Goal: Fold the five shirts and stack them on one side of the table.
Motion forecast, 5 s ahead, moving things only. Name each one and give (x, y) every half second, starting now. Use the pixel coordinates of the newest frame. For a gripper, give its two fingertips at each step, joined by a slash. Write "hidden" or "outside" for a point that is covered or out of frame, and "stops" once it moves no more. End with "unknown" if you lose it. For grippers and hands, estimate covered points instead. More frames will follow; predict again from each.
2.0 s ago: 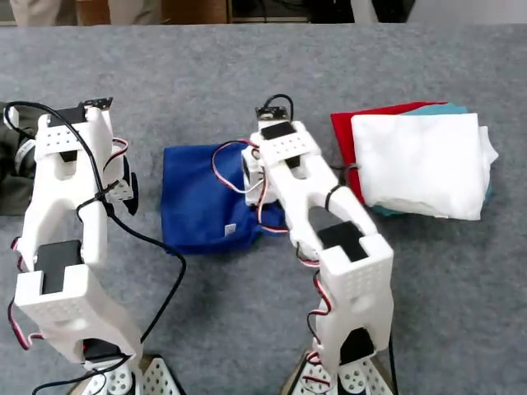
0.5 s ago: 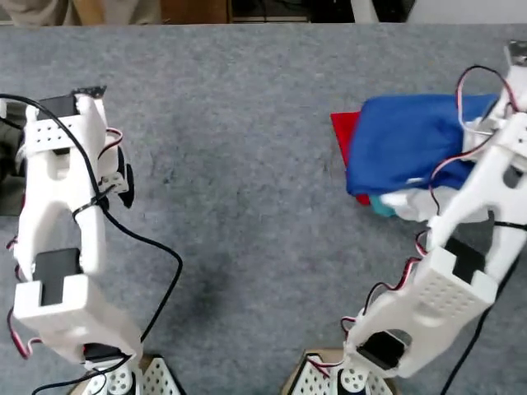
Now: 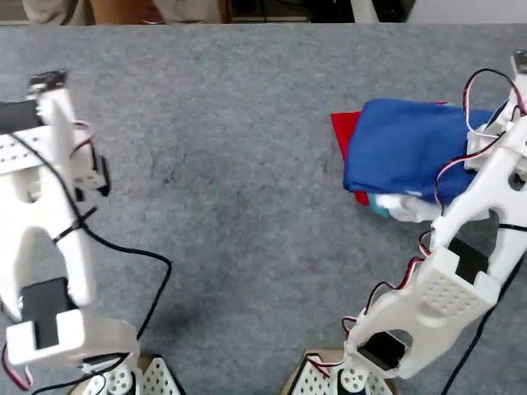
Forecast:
dark olive printed shirt: (23, 159) (23, 159) (24, 161) (25, 163) (61, 217) (84, 237) (89, 244) (89, 245) (89, 245) (89, 245) (97, 245)
left gripper: (81, 197)/(105, 193) outside outside (20, 171)/(28, 168) (82, 242)/(92, 241) (74, 260)/(91, 256) (17, 282)/(34, 275) (2, 288)/(19, 278) (4, 289)/(21, 280) (7, 291)/(24, 282) (9, 291)/(26, 283)
right gripper: (489, 165)/(481, 158) (486, 152)/(466, 140) (454, 139)/(429, 132) (422, 126)/(393, 123) (338, 121)/(310, 125) (175, 159)/(156, 172) (94, 218)/(84, 238) (107, 236)/(95, 254) (116, 242)/(106, 256) (119, 248)/(112, 258) (135, 250)/(130, 256)

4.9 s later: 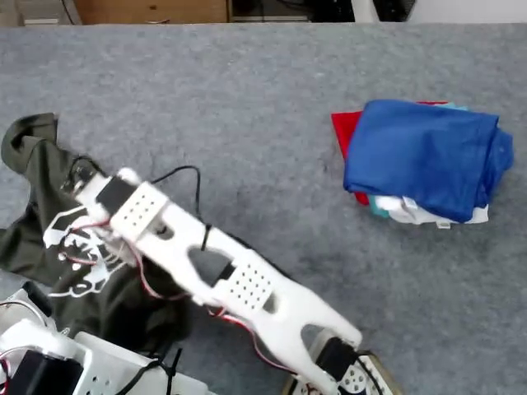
dark olive printed shirt: (89, 245) (127, 242) (165, 238) (197, 235) (199, 235) (199, 236) (196, 236) (194, 237) stops
left gripper: (10, 292)/(27, 284) (6, 288)/(20, 280) (3, 283)/(14, 276) (8, 275)/(18, 267) (45, 253)/(62, 240) (63, 246)/(69, 240) (42, 253)/(47, 246) (25, 253)/(34, 242) (14, 242)/(33, 222) (36, 256)/(48, 245) (55, 239)/(61, 233)
right gripper: (122, 253)/(117, 259) (188, 236)/(182, 241) (254, 219)/(247, 223) (303, 202)/(296, 205) (290, 188)/(282, 191) (284, 187)/(275, 190) (282, 182)/(270, 187) (274, 180)/(259, 186) (253, 182)/(241, 188) (249, 180)/(236, 186) (249, 180)/(236, 186)

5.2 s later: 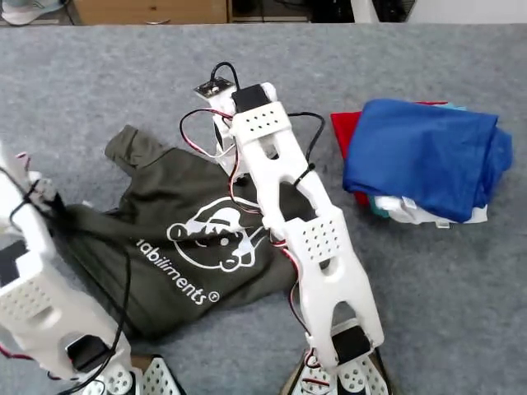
dark olive printed shirt: (189, 235) (189, 235) (188, 235) (188, 235) (188, 235) (187, 236) (186, 236) (159, 256) (132, 276) (124, 284) (132, 281)
left gripper: (60, 224)/(67, 217) (52, 226)/(62, 215) (44, 229)/(57, 212) (43, 230)/(58, 210) (51, 229)/(68, 209) (47, 226)/(59, 213) (43, 224)/(49, 217) outside outside outside outside
right gripper: (249, 180)/(236, 186) (248, 183)/(237, 188) (248, 186)/(239, 190) (248, 188)/(240, 192) (248, 188)/(240, 192) (247, 188)/(240, 191) (247, 188)/(240, 191) (211, 203)/(204, 207) (175, 218)/(167, 223) (132, 262)/(127, 267) (171, 229)/(165, 234)

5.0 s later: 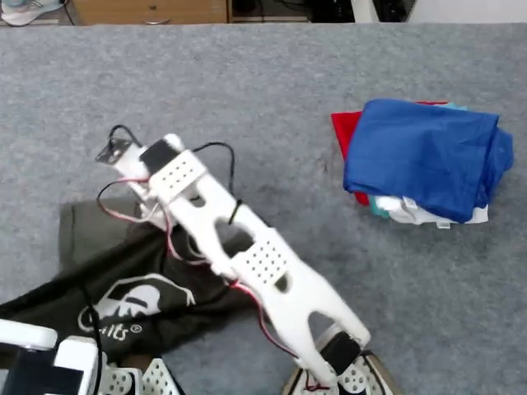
dark olive printed shirt: (132, 281) (155, 278) (156, 278) (155, 279) (155, 281) (157, 286) stops
right gripper: (171, 229)/(165, 234) (240, 226)/(233, 231) (256, 232)/(241, 240) (228, 217)/(211, 227) (205, 215)/(194, 222) (224, 243)/(217, 248) (217, 227)/(204, 236) (204, 211)/(189, 223) (194, 222)/(179, 233) (188, 230)/(178, 237) (193, 225)/(186, 230)

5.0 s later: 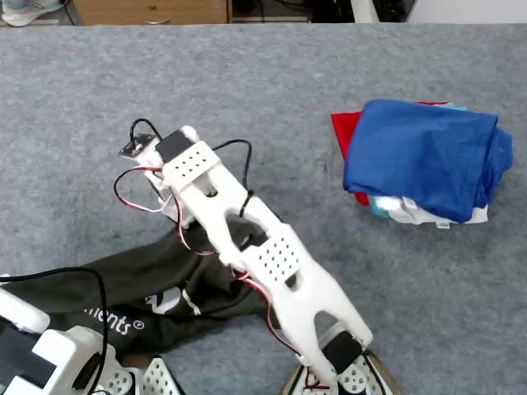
dark olive printed shirt: (156, 285) (140, 251) (189, 225) (237, 199) (189, 188) (153, 173) (150, 165) (152, 166) (171, 187) (186, 205) (188, 208)
left gripper: outside outside outside (2, 259)/(10, 257) outside outside outside outside outside (53, 212)/(60, 209) (60, 238)/(67, 235)
right gripper: (193, 225)/(186, 230) (175, 158)/(167, 163) (295, 104)/(282, 106) (416, 50)/(397, 48) (288, 19)/(276, 21) (200, 7)/(192, 12) (196, 8)/(188, 13) (203, 12)/(195, 16) (221, 62)/(213, 66) (237, 107)/(229, 111) (249, 136)/(242, 141)

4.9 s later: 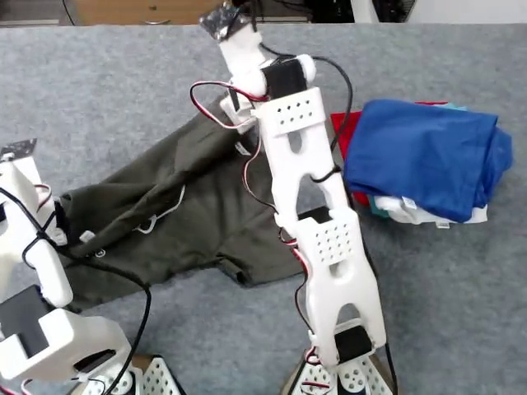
dark olive printed shirt: (188, 207) (189, 210) (189, 213) (188, 215) (188, 217) (187, 218) (185, 219) (184, 220) (181, 224) stops
left gripper: (60, 236)/(68, 233) (59, 245)/(67, 242) (64, 265)/(71, 262) (65, 280)/(72, 277) (63, 287)/(72, 283) (60, 295)/(82, 292) (52, 273)/(79, 264) (53, 253)/(74, 241) (56, 249)/(73, 236) stops
right gripper: (245, 128)/(238, 132) (263, 169)/(256, 173) (292, 217)/(284, 221) (306, 247)/(299, 250) (311, 257)/(303, 260) (318, 262)/(302, 267) (294, 241)/(273, 250) (264, 223)/(246, 233) (260, 235)/(245, 244) (260, 236)/(246, 245) (252, 193)/(238, 201)

